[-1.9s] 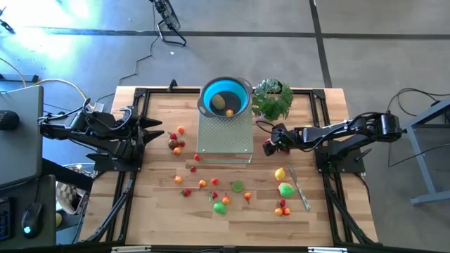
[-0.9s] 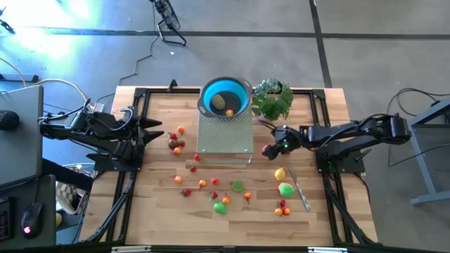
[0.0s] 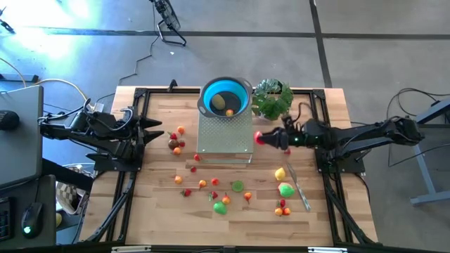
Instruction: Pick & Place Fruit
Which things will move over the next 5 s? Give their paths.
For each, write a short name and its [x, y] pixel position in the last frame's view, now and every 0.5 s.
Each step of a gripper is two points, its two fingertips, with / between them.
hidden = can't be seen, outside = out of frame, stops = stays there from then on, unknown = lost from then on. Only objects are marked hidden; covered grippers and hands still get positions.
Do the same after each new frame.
red apple half: [259, 138] [258, 111] [241, 96] [230, 95] [231, 94] [233, 93] [233, 97] [233, 101] stops
robot's right gripper: [257, 137]/[256, 135] [259, 110]/[259, 103] [233, 100]/[238, 92] [220, 98]/[228, 91] [225, 98]/[234, 89] [227, 98]/[235, 87] [226, 101]/[235, 87] [230, 101]/[236, 91] [253, 124]/[255, 118] [276, 138]/[278, 133] [283, 146]/[284, 144]

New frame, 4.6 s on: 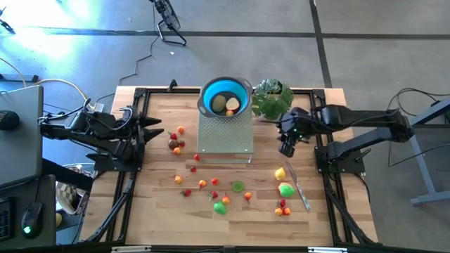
robot's right gripper: [278, 139]/[280, 134] [282, 147]/[283, 145] [283, 146]/[288, 144] [280, 146]/[290, 143] [281, 152]/[291, 149] [281, 153]/[289, 151] [283, 152]/[288, 150] [277, 153]/[282, 151] [261, 151]/[263, 150] [251, 128]/[253, 125] [231, 108]/[235, 104]

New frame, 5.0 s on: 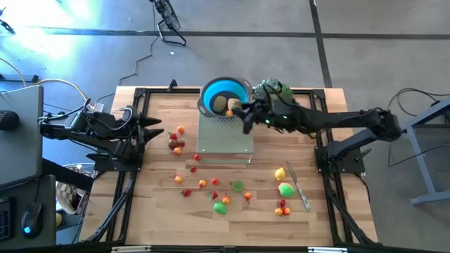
robot's right gripper: [231, 108]/[235, 104] [216, 98]/[220, 94] [220, 92]/[224, 87] [220, 94]/[223, 88] [218, 97]/[221, 92] [217, 99]/[220, 93] [219, 104]/[223, 95] [221, 104]/[225, 95] [224, 103]/[229, 93] [233, 103]/[238, 95] [237, 123]/[242, 116]

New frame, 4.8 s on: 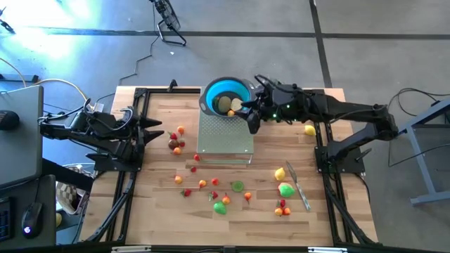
robot's right gripper: [236, 114]/[241, 107] [243, 134]/[247, 129] [256, 141]/[258, 137] [263, 151]/[265, 149] [270, 158]/[272, 156] [273, 164]/[275, 163] [277, 164]/[279, 163] [272, 167]/[272, 167] [273, 163]/[273, 163] [274, 167]/[274, 167] [273, 170]/[282, 167]

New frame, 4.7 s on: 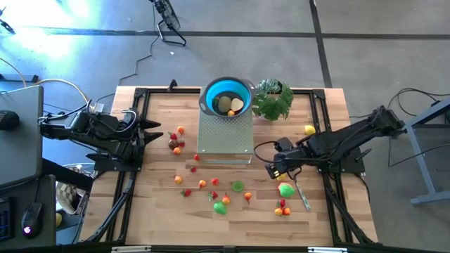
robot's right gripper: [275, 168]/[277, 167] [274, 171]/[286, 168] [276, 177]/[287, 174] [274, 175]/[285, 173] [274, 175]/[284, 173] [275, 174]/[282, 173] [276, 180]/[286, 178] stops

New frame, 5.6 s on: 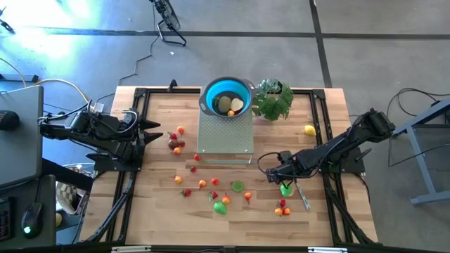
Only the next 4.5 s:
yellow pear half: hidden hidden hidden hidden [249, 148] [237, 122] [224, 102] [221, 90] stops
robot's right gripper: [275, 177]/[285, 176] [275, 177]/[284, 176] [275, 176]/[283, 175] [262, 172]/[268, 170] [243, 150]/[245, 148] [236, 120]/[239, 114] [216, 102]/[221, 95] [217, 92]/[223, 86] [220, 93]/[226, 86] [219, 97]/[226, 90]

